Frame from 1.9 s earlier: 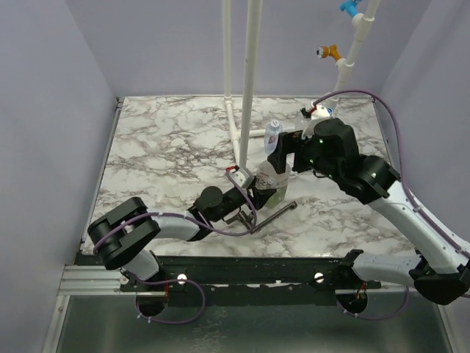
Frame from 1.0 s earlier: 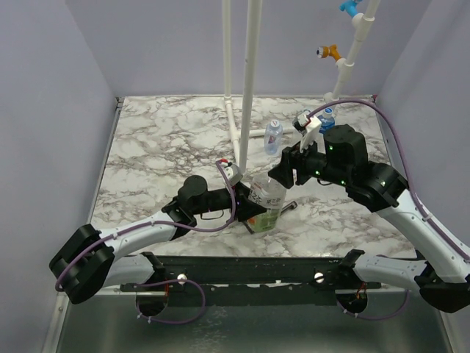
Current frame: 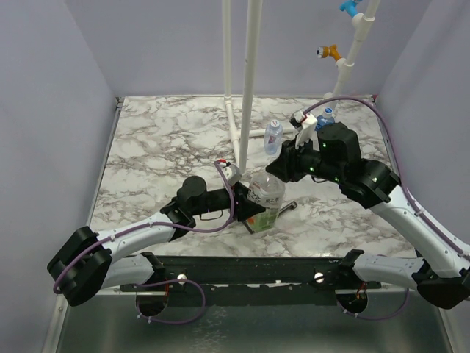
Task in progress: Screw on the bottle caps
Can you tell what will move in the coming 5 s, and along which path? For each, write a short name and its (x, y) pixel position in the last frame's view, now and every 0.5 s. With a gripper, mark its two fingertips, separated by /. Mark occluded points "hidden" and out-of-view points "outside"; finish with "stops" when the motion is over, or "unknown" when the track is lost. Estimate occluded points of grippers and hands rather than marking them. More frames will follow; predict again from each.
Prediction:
large clear bottle with green and white label: (266, 200) (266, 191) (269, 182) (268, 178) (265, 189) (264, 194) (264, 194) (265, 194) (267, 190) (269, 180) (270, 194)
small white bottle cap: hidden hidden hidden (277, 146) (275, 154) (273, 158) (273, 157) (273, 156) (273, 152) (273, 144) (280, 158)
robot's left gripper: (260, 195)/(265, 206) (260, 186)/(270, 194) (262, 181)/(273, 189) (259, 181)/(270, 189) (259, 187)/(265, 196) (258, 191)/(263, 200) (259, 192)/(264, 201) (260, 191)/(264, 200) (260, 191)/(265, 199) (263, 179)/(271, 186) (265, 191)/(270, 201)
robot's right gripper: (268, 167)/(274, 163) (276, 157)/(283, 157) (280, 152)/(290, 154) (277, 151)/(303, 153) (270, 158)/(292, 149) (278, 158)/(285, 147) (275, 160)/(278, 150) (267, 161)/(270, 153) (270, 156)/(272, 153) (279, 152)/(284, 150) (277, 147)/(281, 145)

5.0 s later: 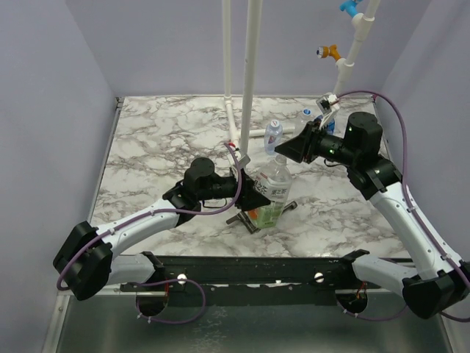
large clear bottle with green and white label: (270, 194) (270, 197) (269, 199) (270, 198) (269, 192) (268, 185) (268, 179) (266, 174) (261, 168) (252, 169) (245, 170)
robot's left gripper: (265, 191)/(270, 201) (265, 193)/(269, 203) (263, 195)/(267, 204) (265, 196)/(269, 203) (261, 186)/(269, 193) (256, 179)/(267, 185) (256, 177)/(267, 184) (256, 170)/(268, 177) (252, 169)/(264, 174) (240, 169)/(253, 174) (235, 169)/(247, 174)
robot's right gripper: (277, 147)/(281, 145) (273, 157)/(276, 155) (274, 162)/(277, 159) (272, 161)/(276, 157) (272, 153)/(277, 151) (265, 147)/(272, 147) (267, 146)/(274, 147) (262, 158)/(277, 158) (270, 164)/(293, 165) (355, 163)/(370, 176) (383, 175)/(394, 187)

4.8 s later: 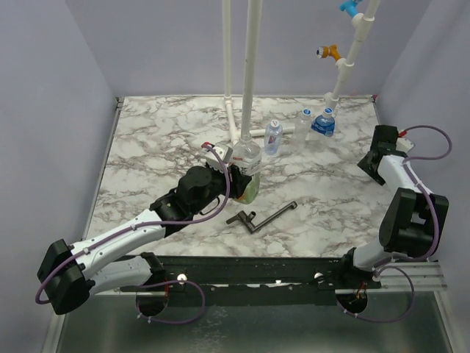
large clear bottle with green and white label: (246, 170) (244, 170) (242, 170) (241, 170) (240, 170) (240, 170) (239, 169) (238, 168) (237, 170) (229, 177) (211, 191)
small white bottle cap: hidden hidden hidden hidden hidden (368, 230) hidden (303, 174) (303, 176) (291, 171) (289, 170)
robot's left gripper: (237, 170)/(250, 176) (235, 170)/(246, 175) (235, 170)/(246, 176) (235, 170)/(246, 175) (234, 170)/(245, 176) (234, 170)/(245, 176) (233, 170)/(244, 175) (230, 168)/(241, 173) (230, 172)/(241, 176) (221, 178)/(233, 182) (202, 190)/(215, 192)
robot's right gripper: (369, 170)/(381, 181) (393, 190)/(403, 208) (392, 207)/(399, 229) (376, 227)/(380, 249) (372, 228)/(376, 250) (371, 228)/(372, 241) (358, 209)/(360, 214) (305, 174)/(310, 181) (308, 175)/(313, 179) (301, 177)/(306, 179) (303, 172)/(308, 174)

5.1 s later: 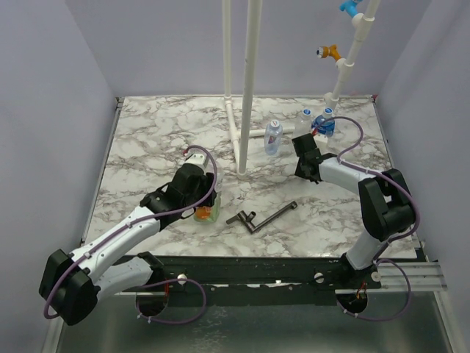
large clear bottle with green and white label: (209, 193) (205, 193) (207, 190) (203, 187) stops
small white bottle cap: (289, 170) (289, 170) (289, 169) (278, 162) (267, 161) (259, 167) (261, 167) (268, 165) hidden hidden hidden
robot's left gripper: (201, 192)/(215, 194) (198, 190)/(211, 190) (197, 185)/(220, 186) (208, 162)/(229, 171) (252, 164)/(264, 188) (258, 160)/(268, 182) (261, 164)/(267, 174) (265, 164)/(268, 169) (281, 184)/(285, 187) (269, 189)/(281, 196) (262, 181)/(283, 196)
robot's right gripper: (302, 172)/(309, 174) (304, 173)/(304, 173) (294, 166)/(294, 166) (280, 158)/(280, 158) (267, 159)/(267, 159) (263, 164)/(263, 164) (262, 164)/(262, 164) (266, 146)/(269, 154) (298, 154)/(314, 164) (301, 165)/(317, 176) (302, 164)/(320, 176)

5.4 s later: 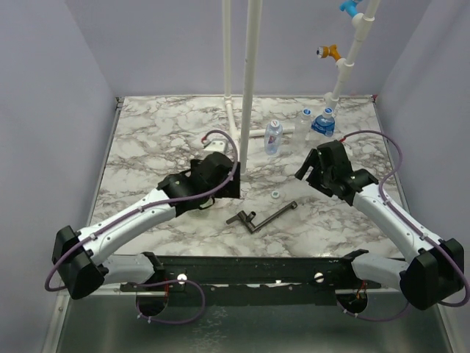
large clear bottle with green and white label: (201, 186) (199, 187) (201, 179) (202, 176) (212, 175) (214, 176) (221, 183) (231, 190) (234, 194) (237, 195) (238, 195)
small white bottle cap: (275, 194) (275, 194) (275, 194) (275, 194) hidden hidden hidden (269, 167) (266, 171) stops
robot's left gripper: (210, 184)/(238, 186) (187, 186)/(212, 184) (199, 179)/(209, 179) (198, 172)/(209, 177) (209, 176)/(218, 184) (211, 177)/(220, 186) (219, 181)/(226, 191) (230, 189)/(235, 201) (231, 192)/(235, 204) (235, 195)/(238, 206) (235, 195)/(239, 207)
robot's right gripper: (298, 173)/(317, 185) (295, 174)/(314, 185) (290, 179)/(310, 186) (274, 185)/(287, 184) (271, 193)/(281, 191) (272, 195)/(279, 193) (271, 177)/(277, 176) (270, 169)/(272, 168) (267, 172)/(268, 171) stops

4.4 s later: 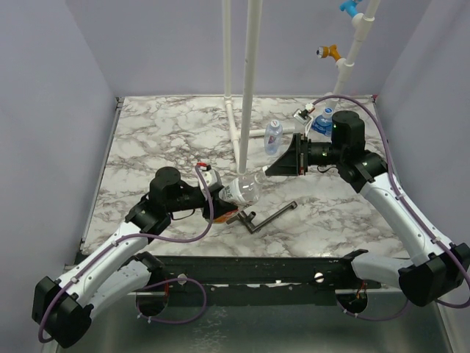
large clear bottle with green and white label: (237, 195) (238, 195) (239, 196) (239, 196) (241, 197) (243, 198) (242, 191) (240, 188) (238, 186) (237, 183) (252, 173)
small white bottle cap: (265, 171) (265, 172) (264, 174) (265, 176) (267, 176) (267, 176) (267, 171) (267, 168) (266, 167) (267, 168) (279, 157)
robot's left gripper: (234, 194)/(238, 206) (235, 195)/(239, 207) (236, 195)/(240, 206) (238, 196)/(241, 207) (242, 196)/(245, 206) (244, 196)/(247, 206) (241, 188)/(247, 199) (238, 182)/(246, 193) (235, 179)/(242, 189) (235, 181)/(242, 191) (248, 171)/(256, 181)
robot's right gripper: (267, 171)/(268, 170) (267, 174)/(268, 173) (267, 177)/(268, 176) (266, 178)/(268, 176) (269, 177)/(272, 175) (269, 176)/(272, 174) (268, 173)/(273, 173) (267, 167)/(271, 170) (265, 165)/(269, 170) (265, 167)/(268, 173) (260, 155)/(272, 175)

